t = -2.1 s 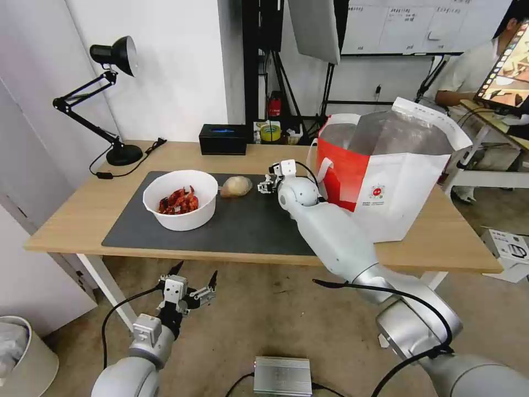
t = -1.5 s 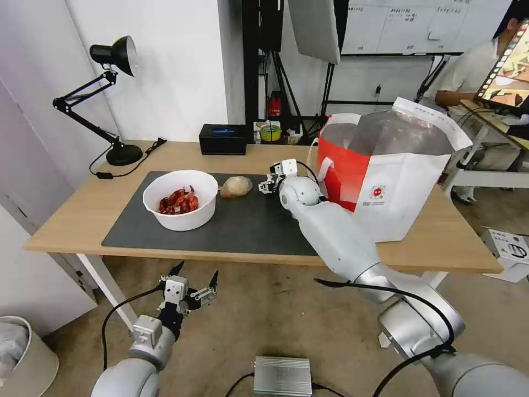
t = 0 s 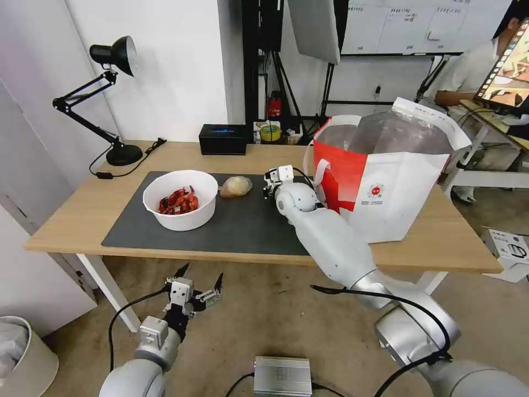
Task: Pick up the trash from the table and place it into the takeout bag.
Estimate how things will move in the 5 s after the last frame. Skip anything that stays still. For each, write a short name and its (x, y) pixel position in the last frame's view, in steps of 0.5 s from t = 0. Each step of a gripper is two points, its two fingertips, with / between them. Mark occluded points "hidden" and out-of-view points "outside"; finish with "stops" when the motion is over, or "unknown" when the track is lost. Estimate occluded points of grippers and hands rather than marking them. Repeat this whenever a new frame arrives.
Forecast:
crumpled white tissue: hidden hidden (277, 174) (279, 160) (275, 148) (284, 119) (314, 98) (356, 116) hidden hidden hidden
robot's right gripper: (270, 187)/(270, 187) (270, 180)/(270, 180) (283, 157)/(283, 157) (281, 144)/(281, 144) (278, 136)/(278, 136) (283, 104)/(283, 104) (322, 68)/(322, 68) (368, 101)/(367, 101) (379, 123)/(372, 122) (384, 119)/(356, 116) (367, 142)/(327, 148)

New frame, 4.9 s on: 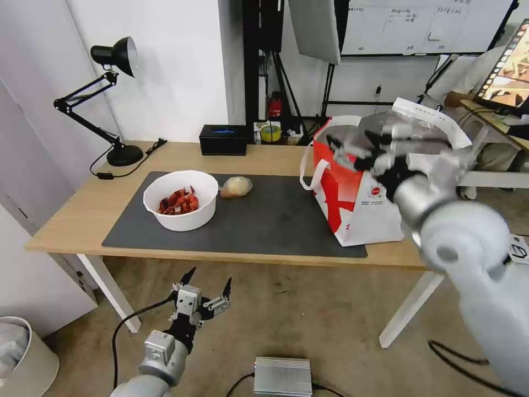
robot's left gripper: (194, 269)/(231, 280) (190, 267)/(228, 277) (189, 263)/(226, 273) (189, 263)/(226, 273) (188, 263)/(225, 272) (188, 263)/(225, 272) (186, 261)/(223, 270) (183, 261)/(220, 271) (181, 269)/(218, 278) stops
robot's right gripper: (368, 135)/(328, 139) (366, 185)/(325, 193) (362, 223)/(323, 229) (355, 255)/(318, 260) (351, 261)/(314, 264) (350, 261)/(313, 265) (345, 249)/(308, 253) (330, 207)/(296, 211) (293, 187)/(263, 191) (273, 175)/(246, 178) (263, 174)/(236, 177)

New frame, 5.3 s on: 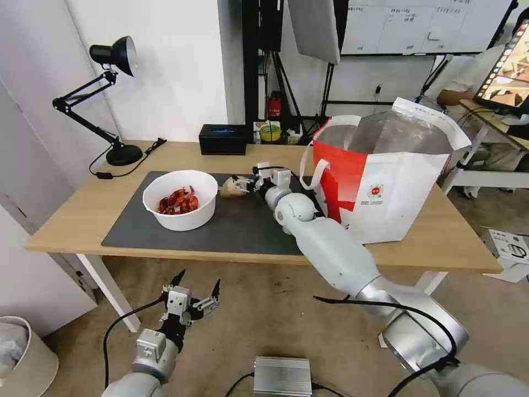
plastic-wrapped bun: (236, 187) (236, 187) (236, 187) (236, 187) (236, 187) (234, 187) (231, 184) (247, 164) (274, 132) (326, 108) (380, 124)
robot's right gripper: (258, 172)/(232, 176) (255, 172)/(230, 176) (250, 174)/(225, 180) (251, 176)/(226, 183) (251, 179)/(227, 186) (243, 185)/(230, 189) (235, 181)/(234, 181) (254, 173)/(253, 174) (275, 119)/(274, 119) (345, 100)/(343, 101) (391, 124)/(390, 124)

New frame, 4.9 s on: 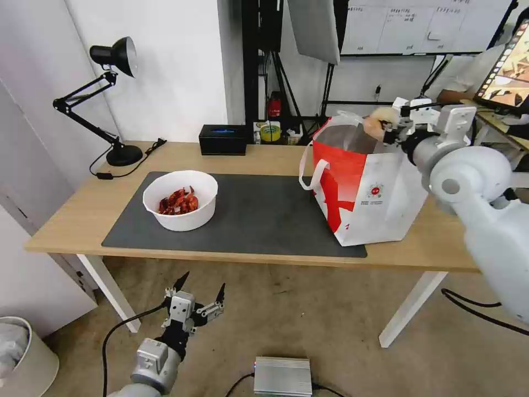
robot's left gripper: (187, 274)/(225, 285) (186, 275)/(224, 286) (185, 274)/(224, 285) (182, 273)/(222, 284) (180, 270)/(220, 281) (180, 270)/(219, 280) (182, 269)/(221, 279) (182, 268)/(221, 278) (157, 235)/(198, 241) (129, 201)/(166, 203) (131, 190)/(163, 186)
robot's right gripper: (386, 122)/(385, 122) (396, 128)/(381, 128) (406, 132)/(369, 133) (406, 130)/(366, 131) (366, 142)/(328, 149) (357, 184)/(319, 193) (369, 254)/(331, 257) (370, 263)/(331, 265) stops

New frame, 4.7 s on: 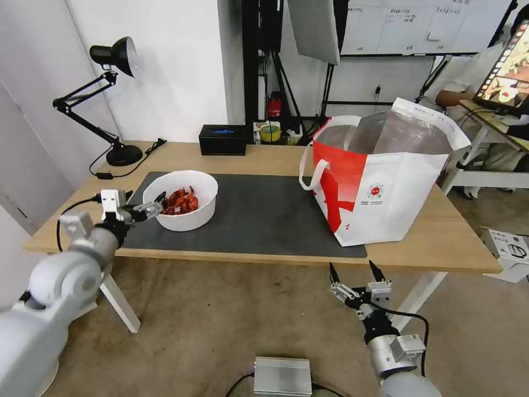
white bowl of crayfish shells: (181, 200) (181, 200) (181, 200) (181, 200) (181, 200) (178, 197) (178, 193) (197, 170) (241, 128) (299, 104) (366, 93)
robot's left gripper: (131, 192)/(165, 192) (127, 194)/(159, 190) (132, 206)/(163, 199) (133, 204)/(163, 196) (135, 210)/(164, 201) (143, 210)/(156, 206) (150, 205)/(150, 205) (161, 169)/(161, 169) (204, 123)/(204, 123) (266, 76)/(266, 76) (315, 85)/(315, 85)

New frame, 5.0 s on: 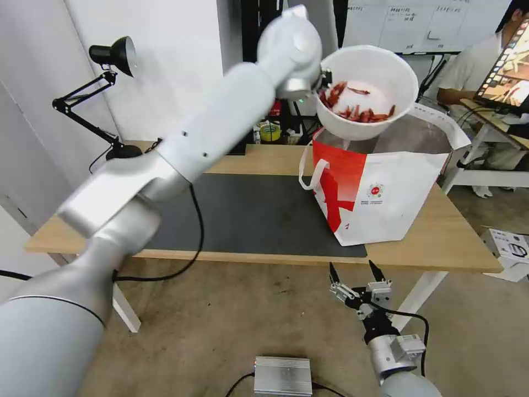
white bowl of crayfish shells: (366, 93) (374, 111) (364, 132) (358, 142) (352, 152) stops
robot's left gripper: (315, 85)/(315, 85) (330, 106)/(330, 106) (326, 125)/(326, 125) (327, 132)/(335, 133) (318, 130)/(345, 131) (307, 80)/(348, 69) (259, 92)/(296, 85) (191, 137)/(226, 134) (173, 184)/(208, 184) (168, 224)/(204, 225) (151, 238)/(189, 238)

